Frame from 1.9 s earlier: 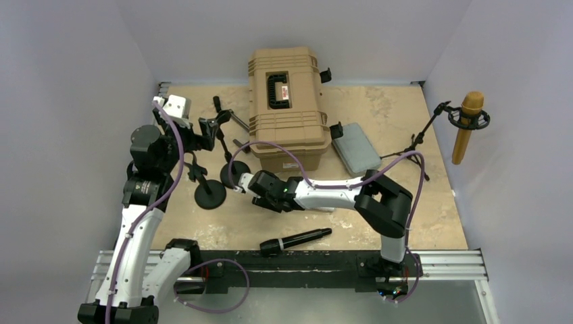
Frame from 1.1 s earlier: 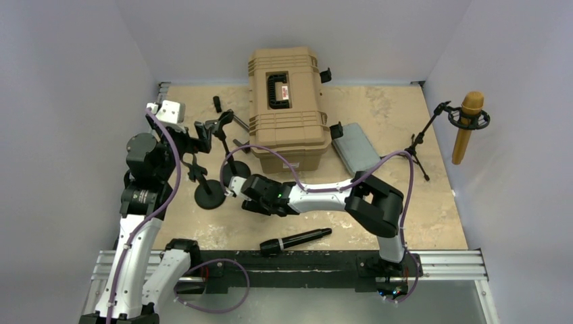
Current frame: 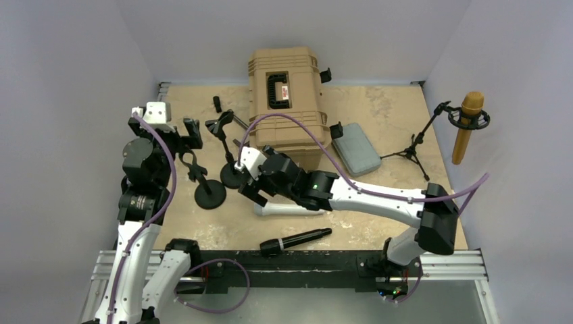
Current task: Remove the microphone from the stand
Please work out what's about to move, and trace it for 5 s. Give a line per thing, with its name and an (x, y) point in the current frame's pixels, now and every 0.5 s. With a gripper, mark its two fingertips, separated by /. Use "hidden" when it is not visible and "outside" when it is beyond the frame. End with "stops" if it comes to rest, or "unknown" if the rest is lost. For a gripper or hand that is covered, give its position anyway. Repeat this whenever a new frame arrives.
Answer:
black round-base stand with spring clip: (229, 152) (229, 152) (229, 152) (229, 152) (229, 152) (230, 152) (232, 155) (230, 152) (223, 146) (213, 138) (209, 134)
robot's left gripper: (162, 120)/(196, 121) (147, 129)/(180, 119) (152, 128)/(185, 121) (154, 128)/(187, 122) stops
robot's right gripper: (251, 190)/(266, 163) (227, 137)/(248, 123) (212, 125)/(229, 122) (213, 120)/(227, 122) (215, 123)/(226, 126) (220, 128)/(227, 130) (220, 143)/(228, 144) (219, 141)/(224, 141) (207, 130)/(212, 130) (197, 119)/(207, 120) (210, 105)/(229, 103)

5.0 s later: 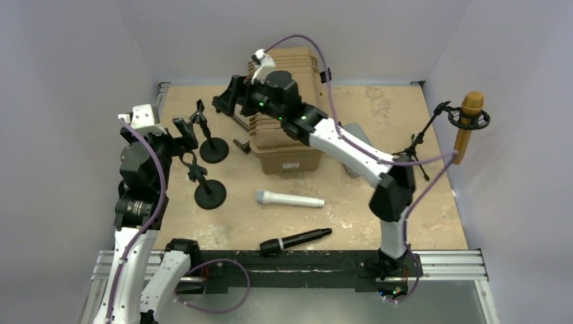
gold microphone: (466, 126) (466, 126) (466, 126) (466, 126) (462, 118) (464, 115) (480, 112) (453, 111) (352, 108) (277, 127) (256, 146)
black tripod stand with shock mount: (433, 136) (433, 136) (433, 136) (433, 136) (429, 131) (430, 128) (439, 124) (412, 131) (329, 157) (262, 179) (248, 181)
robot's left gripper: (157, 127)/(190, 122) (164, 126)/(197, 123) (167, 126)/(199, 124) (169, 126)/(201, 124) (170, 126)/(202, 124) (171, 126)/(204, 124) (172, 126)/(204, 124) (175, 126)/(207, 124) (177, 126)/(208, 124) (169, 134)/(200, 126) (139, 160)/(171, 148)
robot's right gripper: (214, 102)/(234, 100) (339, 108)/(369, 111) (393, 119)/(414, 130) (418, 119)/(436, 132) (425, 114)/(431, 118) (431, 112)/(433, 113) (442, 100)/(444, 102) (399, 112)/(402, 113) (310, 147)/(312, 146) (245, 174)/(247, 172) (229, 184)/(231, 182)

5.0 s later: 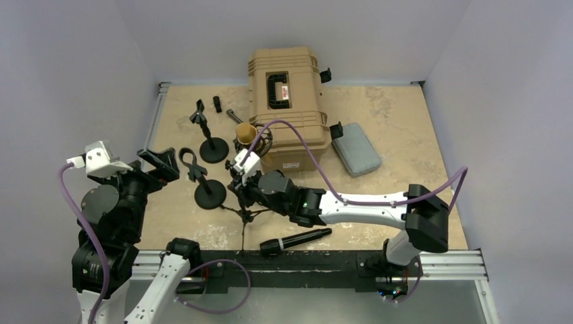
gold microphone: (256, 146) (260, 153) (261, 153) (264, 149) (265, 155) (265, 155) (265, 155) (265, 155) (263, 153) (257, 148) (235, 135)
robot's left gripper: (139, 160)/(171, 148) (141, 164)/(173, 152) (145, 166)/(176, 155) (160, 166)/(191, 160) (190, 162)/(218, 165) (222, 159)/(241, 171) (227, 151)/(242, 166) (239, 145)/(256, 156) (249, 143)/(262, 150) (244, 139)/(255, 146) (217, 124)/(230, 135)
robot's right gripper: (229, 184)/(231, 182) (230, 183)/(233, 182) (231, 181)/(235, 178) (224, 200)/(246, 176) (260, 201)/(280, 176) (285, 167)/(306, 147) (279, 174)/(297, 152) (284, 169)/(304, 149) (288, 170)/(308, 151) stops

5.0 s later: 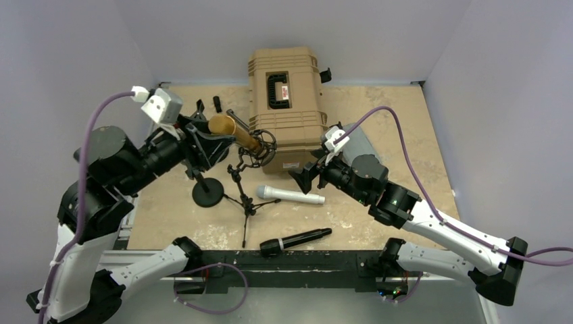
gold microphone: (237, 135) (199, 132) (277, 145) (296, 163) (316, 157) (314, 183) (306, 202) (301, 210) stops
robot's left gripper: (219, 125)/(232, 135) (175, 123)/(187, 138) (261, 128)/(267, 138) (280, 142)/(283, 150) (275, 141)/(282, 156) (192, 139)/(214, 153) (187, 145)/(212, 152) (178, 152)/(204, 159) (179, 153)/(204, 160) (180, 154)/(206, 160) (184, 154)/(209, 159)
robot's right gripper: (289, 170)/(309, 152) (288, 166)/(311, 145) (304, 161)/(319, 126) (286, 170)/(296, 146) (306, 161)/(312, 151) (319, 188)/(322, 178) (307, 212)/(307, 203) (298, 217)/(297, 209) (300, 224)/(299, 201) (286, 202)/(300, 174) (266, 208)/(277, 199)

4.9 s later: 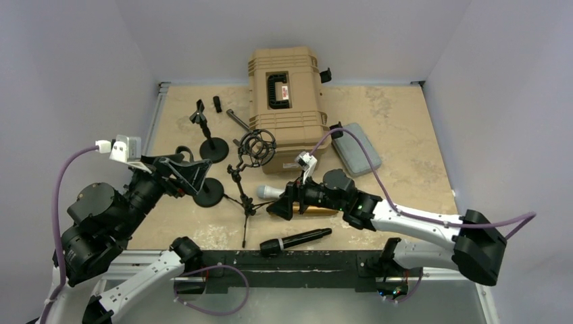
robot's right gripper: (267, 208)/(279, 196) (256, 203)/(263, 203) (244, 197)/(249, 199) (242, 201)/(247, 202) (243, 201)/(247, 202) (241, 198)/(244, 198) (244, 191)/(248, 189) (244, 200)/(253, 194) (253, 191)/(260, 189) (247, 192)/(253, 191) (245, 190)/(250, 189)

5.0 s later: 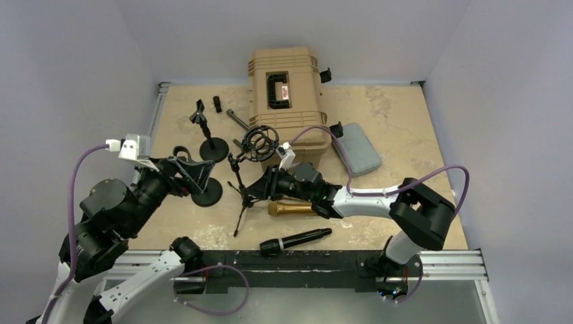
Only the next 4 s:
gold microphone: (303, 209) (303, 209) (303, 214) (304, 223) stops
black tripod stand with shock mount: (252, 175) (250, 176) (244, 179) (248, 179) (250, 179) (250, 180) (253, 192) stops
robot's left gripper: (186, 157)/(212, 161) (186, 157)/(212, 161) (186, 157)/(212, 161) (197, 157)/(225, 162) (218, 164)/(238, 168) (223, 173)/(239, 175) (214, 160)/(240, 166) (210, 160)/(236, 166) (162, 152)/(189, 159)
robot's right gripper: (245, 190)/(250, 189) (242, 192)/(246, 191) (239, 194)/(243, 192) (248, 197)/(258, 192) (260, 194)/(268, 190) (263, 192)/(271, 189) (265, 192)/(274, 188) (286, 179)/(300, 174) (353, 129)/(379, 130)

